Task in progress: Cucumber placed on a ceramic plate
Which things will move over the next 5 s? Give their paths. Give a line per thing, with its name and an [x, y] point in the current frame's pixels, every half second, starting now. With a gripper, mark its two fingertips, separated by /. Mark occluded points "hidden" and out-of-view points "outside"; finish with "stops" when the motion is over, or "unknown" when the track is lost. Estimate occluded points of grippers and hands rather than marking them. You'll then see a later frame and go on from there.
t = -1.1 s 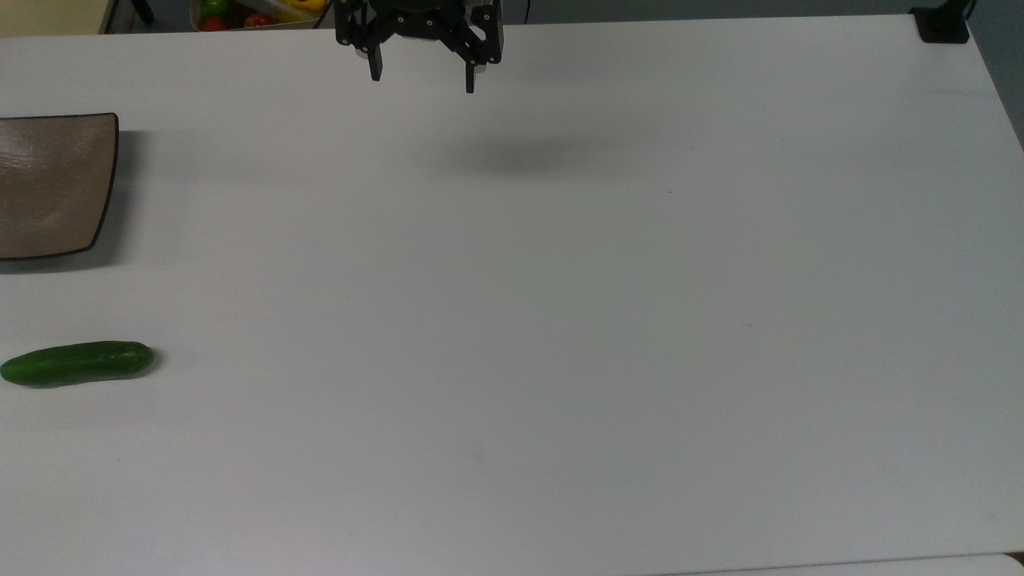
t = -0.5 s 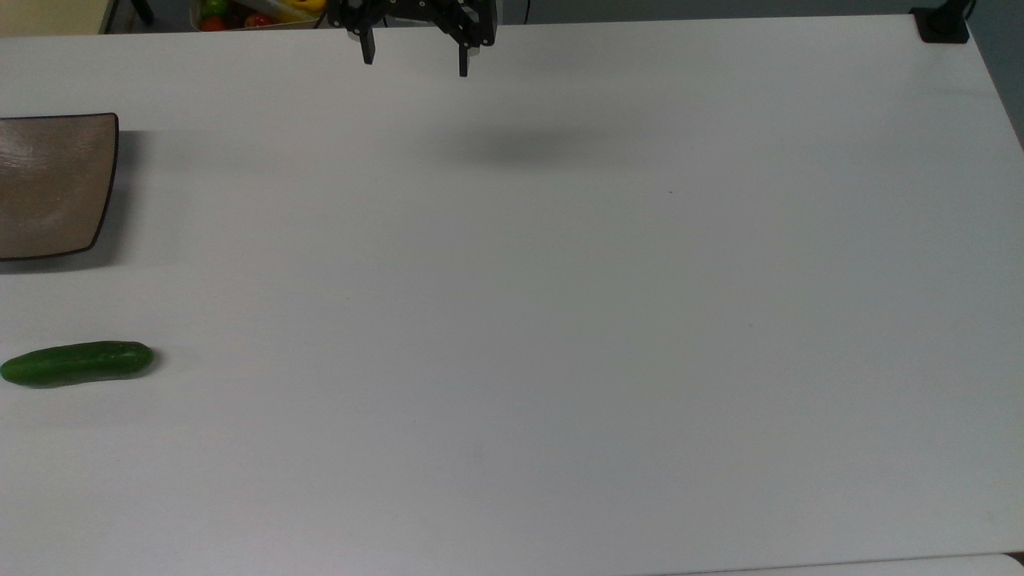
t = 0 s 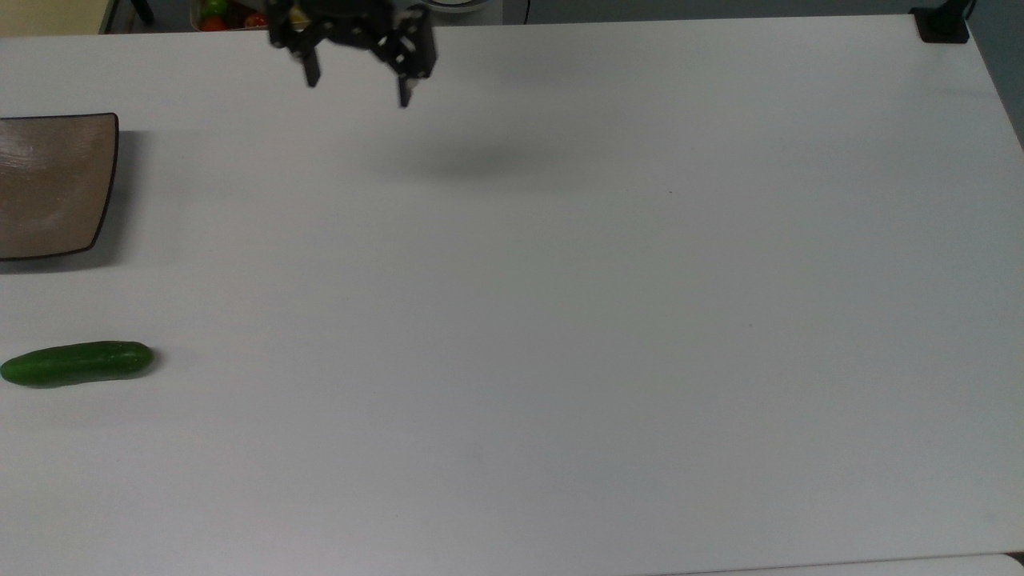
green cucumber: [77, 363] [77, 363] [77, 363] [77, 363] [77, 363] [77, 363] [77, 367] [74, 376] [1, 321] [14, 240] [34, 192]
gripper: [312, 85]/[395, 103] [214, 142]/[279, 180] [113, 220]/[137, 272] [47, 277]/[45, 328] [60, 321]/[61, 370] [73, 335]/[77, 384] [82, 347]/[92, 388] [81, 359]/[87, 383] outside [17, 214]/[30, 238] [27, 178]/[52, 212]

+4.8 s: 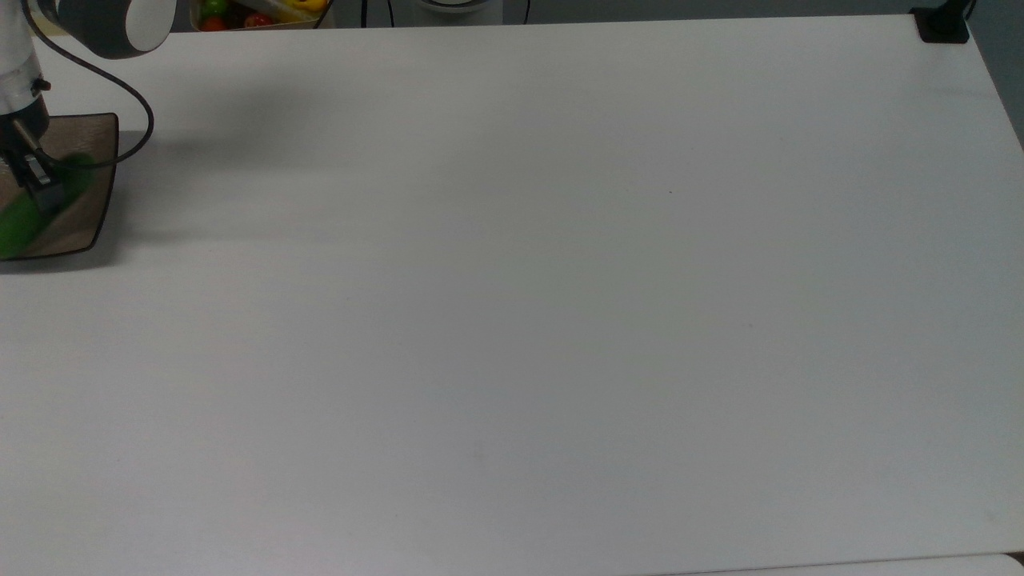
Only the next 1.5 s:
green cucumber: [38, 208] [23, 158] [22, 162] [22, 166]
gripper: [28, 181]/[48, 210] [21, 167]/[57, 217] [59, 122]/[115, 166] [203, 77]/[280, 107]

